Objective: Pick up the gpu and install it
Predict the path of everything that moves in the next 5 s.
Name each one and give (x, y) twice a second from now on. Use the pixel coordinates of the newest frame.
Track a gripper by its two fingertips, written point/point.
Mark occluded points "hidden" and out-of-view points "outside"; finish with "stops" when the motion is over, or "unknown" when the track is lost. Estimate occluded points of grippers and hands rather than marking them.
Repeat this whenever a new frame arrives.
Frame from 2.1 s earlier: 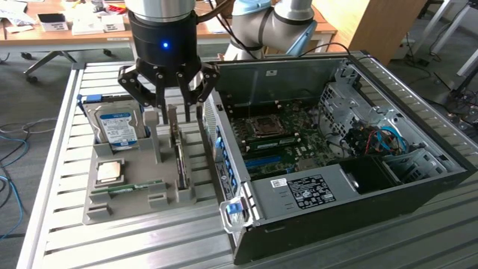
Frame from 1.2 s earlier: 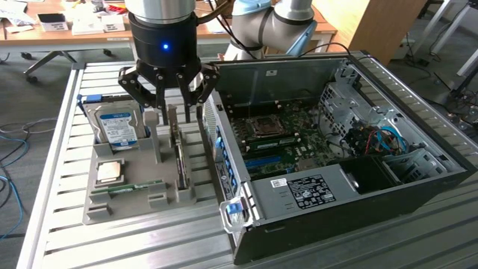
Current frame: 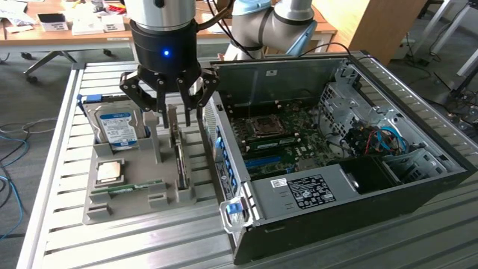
gripper: (187, 124)/(167, 126) (187, 124)/(167, 126) (187, 125)/(168, 126) (187, 130)/(168, 132) (187, 131)/(168, 133) (187, 131)/(168, 133) (187, 132)/(169, 134) (187, 134)/(169, 136) (187, 135)/(169, 137) stops

